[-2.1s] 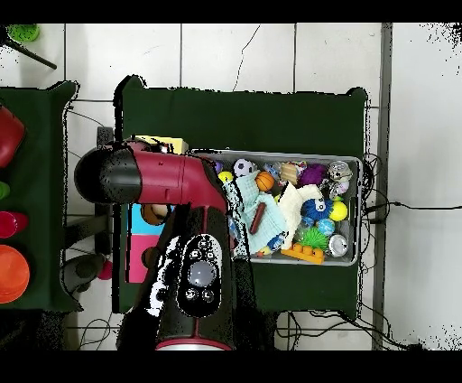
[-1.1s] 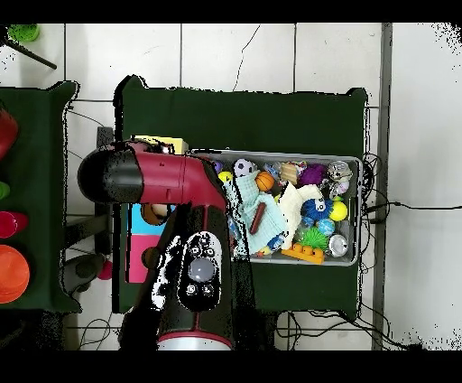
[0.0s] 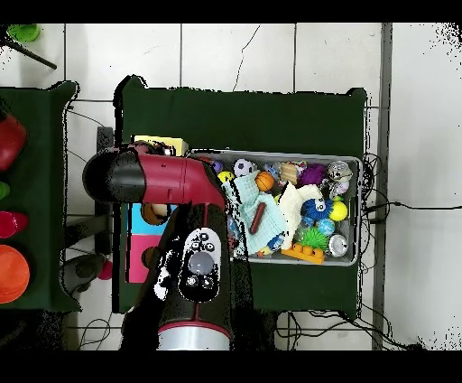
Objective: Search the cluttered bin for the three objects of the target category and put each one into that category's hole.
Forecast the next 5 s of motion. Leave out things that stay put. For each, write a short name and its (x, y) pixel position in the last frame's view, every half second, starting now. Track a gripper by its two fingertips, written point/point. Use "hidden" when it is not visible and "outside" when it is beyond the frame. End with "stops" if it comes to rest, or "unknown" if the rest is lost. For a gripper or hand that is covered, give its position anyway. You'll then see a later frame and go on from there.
gripper: (157, 146)/(157, 146) (156, 146)/(156, 146) (156, 146)/(156, 146) (160, 152)/(160, 152) (166, 162)/(166, 162) (165, 163)/(165, 163) (164, 166)/(164, 166) (157, 173)/(157, 173) (163, 167)/(163, 167) (190, 167)/(190, 167) (231, 161)/(231, 161)

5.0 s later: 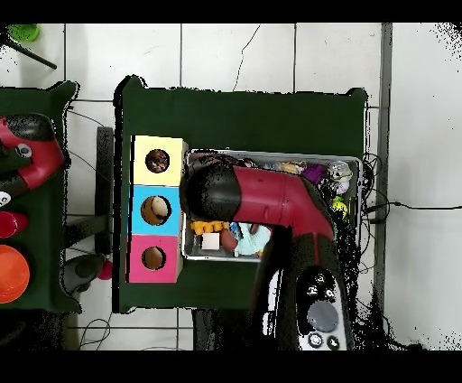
gripper: (232, 162)/(232, 162) (247, 199)/(247, 199) (251, 212)/(251, 212) (248, 213)/(248, 213) (256, 194)/(256, 194) (272, 168)/(272, 168) (290, 156)/(290, 156) (305, 153)/(305, 153) (303, 166)/(304, 166) (290, 168)/(305, 167) (287, 166)/(302, 164)

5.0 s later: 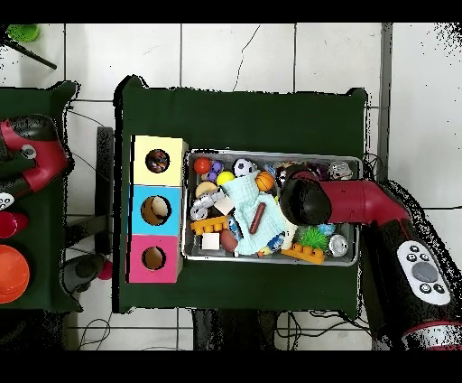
gripper: (287, 166)/(302, 164) (289, 162)/(303, 160) (294, 158)/(309, 156) (299, 158)/(314, 157) (309, 156)/(309, 156) (307, 157)/(307, 157) (297, 161)/(297, 161) (296, 163)/(296, 163) (301, 162)/(301, 162) (302, 162)/(302, 162) (299, 165)/(299, 165)

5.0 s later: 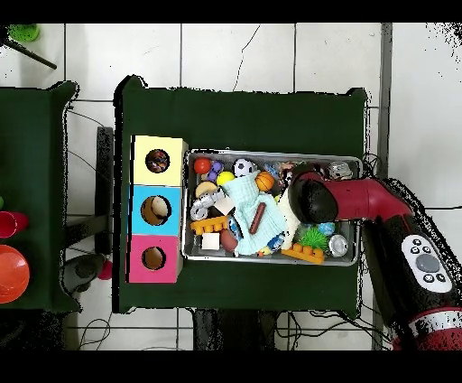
gripper: (299, 165)/(299, 165) (296, 169)/(296, 169) (298, 170)/(298, 170) (299, 170)/(299, 170) (301, 169)/(301, 169) (311, 164)/(311, 164) (318, 163)/(318, 163) (311, 167)/(311, 167) (305, 167)/(305, 167) (301, 168)/(301, 168) (290, 169)/(290, 169)

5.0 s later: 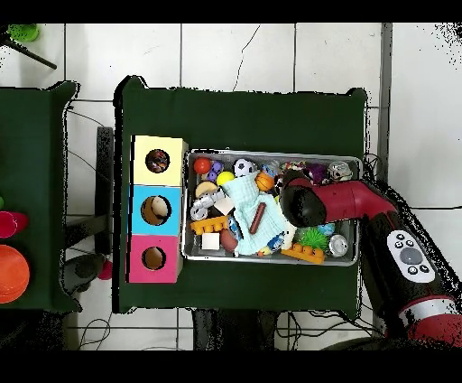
wooden block: (289, 172) (289, 172) (289, 172) (289, 172) (289, 172) (288, 173) (287, 175) (286, 176) (285, 176) (284, 178) (282, 181)
gripper: (289, 169)/(289, 169) (288, 170)/(288, 170) (289, 170)/(291, 170) (285, 171)/(297, 167) (284, 171)/(297, 167) (285, 171)/(297, 165) (286, 171)/(297, 164) (298, 165)/(298, 165) (299, 166)/(299, 166) (303, 163)/(303, 163) (317, 166)/(317, 166)

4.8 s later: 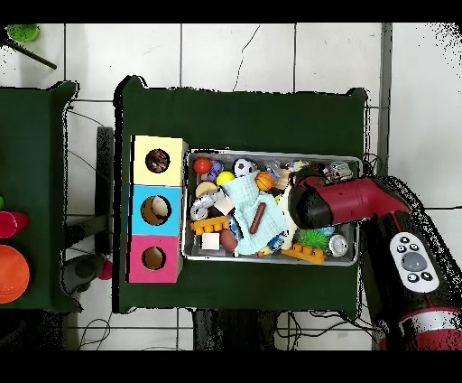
colorful candy bag: (298, 168) (301, 167) (300, 166) (296, 167) (295, 166) (294, 167) (292, 166) (277, 162) (258, 159) (226, 158) (194, 159)
gripper: (309, 165)/(309, 165) (318, 166)/(318, 166) (310, 162)/(310, 162) (302, 167)/(302, 167) (294, 174)/(294, 174) (293, 177)/(293, 177) (294, 177)/(294, 177) (282, 171)/(282, 171) (261, 165)/(261, 165) (230, 166)/(230, 166) (198, 167)/(198, 167)

